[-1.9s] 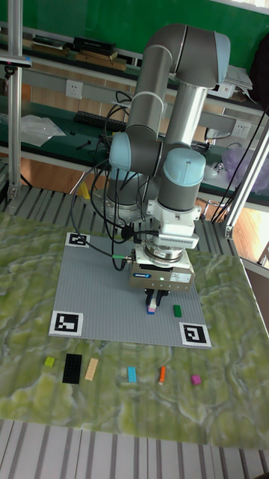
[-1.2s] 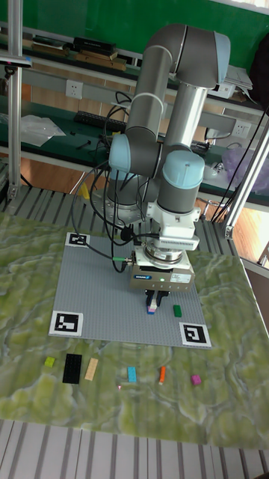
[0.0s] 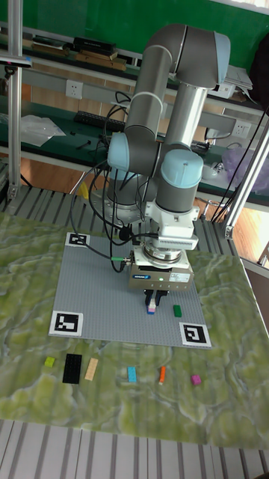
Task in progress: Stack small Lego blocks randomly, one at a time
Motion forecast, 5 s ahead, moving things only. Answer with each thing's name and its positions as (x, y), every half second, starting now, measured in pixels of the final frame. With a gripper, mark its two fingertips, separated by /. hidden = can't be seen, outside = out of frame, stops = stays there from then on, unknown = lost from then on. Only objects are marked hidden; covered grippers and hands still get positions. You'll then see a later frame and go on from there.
robot gripper: (147, 305)/(157, 305) (147, 305)/(158, 306) (148, 306)/(158, 306) (148, 306)/(158, 306) (148, 306)/(158, 306) (148, 306)/(158, 306) (148, 306)/(158, 307) (148, 307)/(158, 307) (148, 306)/(159, 306) (147, 305)/(160, 305) (143, 303)/(164, 303)

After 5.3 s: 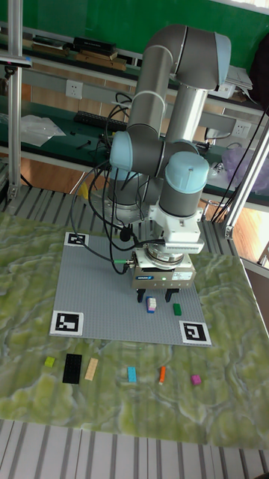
robot gripper: (140, 301)/(168, 301) (144, 300)/(172, 300) (148, 299)/(176, 299) (150, 299)/(178, 300) (151, 300)/(179, 301) (151, 301)/(179, 302) (151, 301)/(179, 302) (150, 301)/(179, 302) (150, 301)/(178, 302) (152, 302)/(180, 303) (153, 303)/(181, 304)

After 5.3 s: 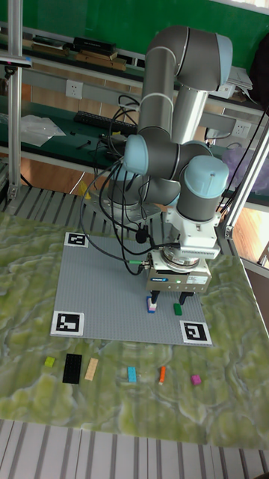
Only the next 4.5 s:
robot gripper: (154, 303)/(182, 304) (159, 303)/(183, 304) (164, 303)/(184, 304) (162, 301)/(180, 303) (159, 300)/(174, 302) (149, 306)/(157, 307) (140, 313)/(147, 314) (134, 320)/(141, 321) stops

